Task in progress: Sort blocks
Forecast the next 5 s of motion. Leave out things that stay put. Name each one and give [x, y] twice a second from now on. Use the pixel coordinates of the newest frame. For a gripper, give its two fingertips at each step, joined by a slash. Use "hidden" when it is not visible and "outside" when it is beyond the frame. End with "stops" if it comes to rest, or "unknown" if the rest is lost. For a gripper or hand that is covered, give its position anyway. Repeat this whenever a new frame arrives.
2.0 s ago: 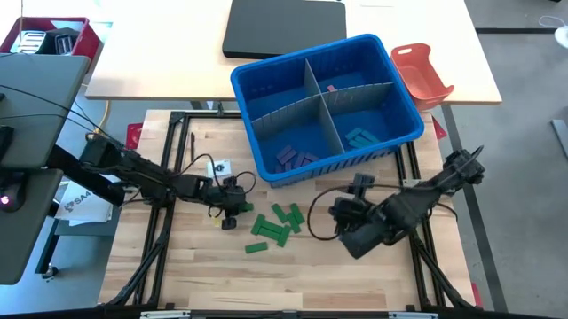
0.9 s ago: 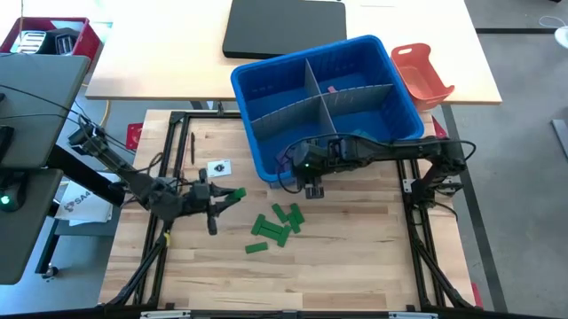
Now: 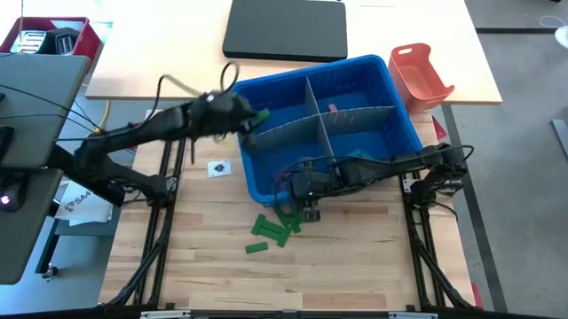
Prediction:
green block: [259, 118] [267, 99] hidden hidden hidden hidden hidden hidden hidden hidden hidden
robot's left gripper: [260, 114]/[263, 119] [270, 97]/[273, 101] [276, 102]/[279, 105] [274, 106]/[280, 110] [271, 91]/[280, 98] [257, 155]/[258, 170] [241, 227]/[239, 240] [250, 237]/[250, 250] [252, 246]/[252, 259] [245, 245]/[245, 258] [250, 255]/[251, 268]
robot's right gripper: [292, 194]/[292, 185] [313, 175]/[315, 163] [320, 187]/[323, 174] [321, 189]/[324, 176] [325, 194]/[328, 181] [316, 221]/[318, 209] [314, 225]/[318, 213] [312, 226]/[317, 214] [315, 248]/[319, 235] [321, 273]/[324, 259] [321, 270]/[324, 256]

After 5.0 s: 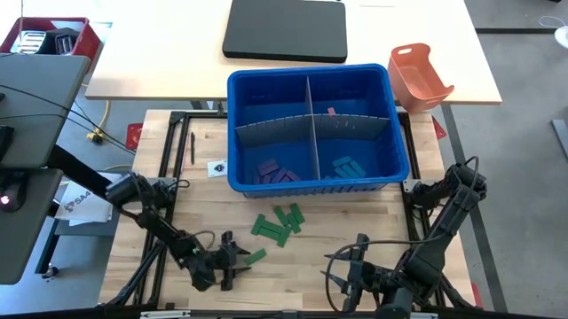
green block: [255, 257] [255, 256] [245, 248] [263, 157] [272, 95] hidden hidden hidden hidden hidden hidden
robot's left gripper: [250, 255]/[251, 268] [247, 248]/[249, 260] [238, 246]/[239, 252] [260, 174]/[261, 181] [265, 95]/[268, 100] [267, 97]/[270, 100] [270, 104]/[274, 106] [266, 110]/[272, 112] [272, 102]/[281, 105] [260, 146]/[262, 159] [237, 230]/[237, 243]
robot's right gripper: [321, 270]/[324, 256] [321, 271]/[324, 257] [322, 273]/[325, 259] [323, 273]/[326, 259] [323, 270]/[326, 256] [325, 257]/[330, 243] [324, 247]/[329, 235] stops

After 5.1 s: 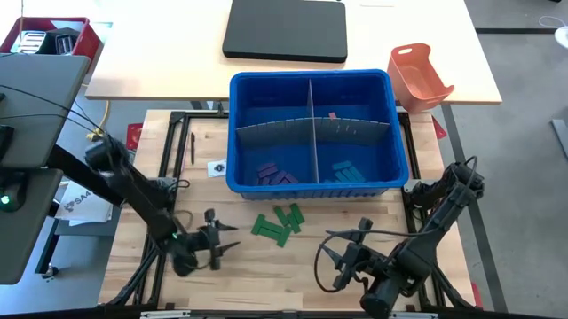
green block: [258, 224] [258, 224] [258, 223] [259, 222] hidden hidden hidden hidden [221, 223] [211, 230] hidden
robot's left gripper: [238, 230]/[240, 242] [248, 226]/[252, 237] [254, 223]/[257, 235] [245, 224]/[248, 234] [249, 221]/[251, 229] [262, 227]/[262, 228] [234, 228]/[234, 229] [222, 221]/[225, 227] [215, 214]/[226, 223] [212, 211]/[222, 222] [195, 217]/[206, 226]

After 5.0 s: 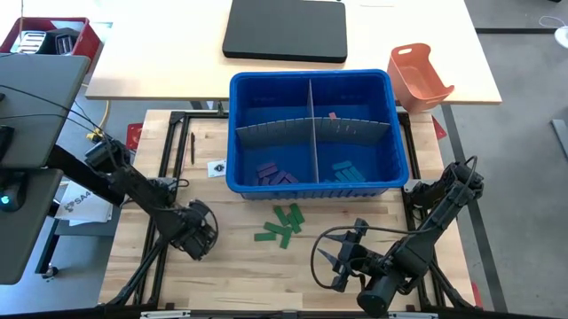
robot's left gripper: [195, 217]/[206, 226] [197, 225]/[198, 240] [198, 222]/[192, 236] [200, 227]/[199, 232] [239, 220]/[238, 226] [277, 108]/[278, 114] [271, 96]/[272, 100] [272, 104]/[273, 108] [272, 104]/[275, 107] [272, 111]/[276, 113] [272, 120]/[278, 122]

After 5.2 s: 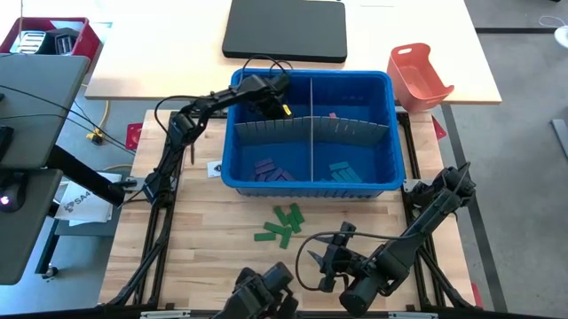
green block: [264, 237] [264, 237] [264, 237] [264, 237] [264, 237] [264, 237] [264, 246] [270, 201] [276, 112] [269, 92] hidden
robot's left gripper: [274, 121]/[279, 124] [268, 101]/[274, 105] [255, 193]/[253, 202] [242, 246]/[240, 254] [252, 232]/[251, 246] [260, 233]/[258, 245] [256, 243]/[256, 248] [268, 217]/[267, 225] [261, 92]/[264, 98] [261, 96]/[262, 101] [264, 108]/[266, 112]

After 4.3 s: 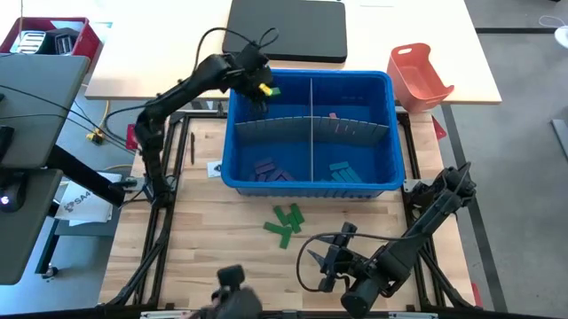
robot's left gripper: [262, 91]/[263, 96] [262, 107]/[263, 111] [268, 108]/[271, 112] [272, 101]/[276, 104] [273, 107]/[278, 109] [272, 106]/[278, 109] [271, 99]/[278, 105] [266, 192]/[263, 204] [254, 236]/[251, 247] [267, 222]/[264, 236] [274, 222]/[269, 236]

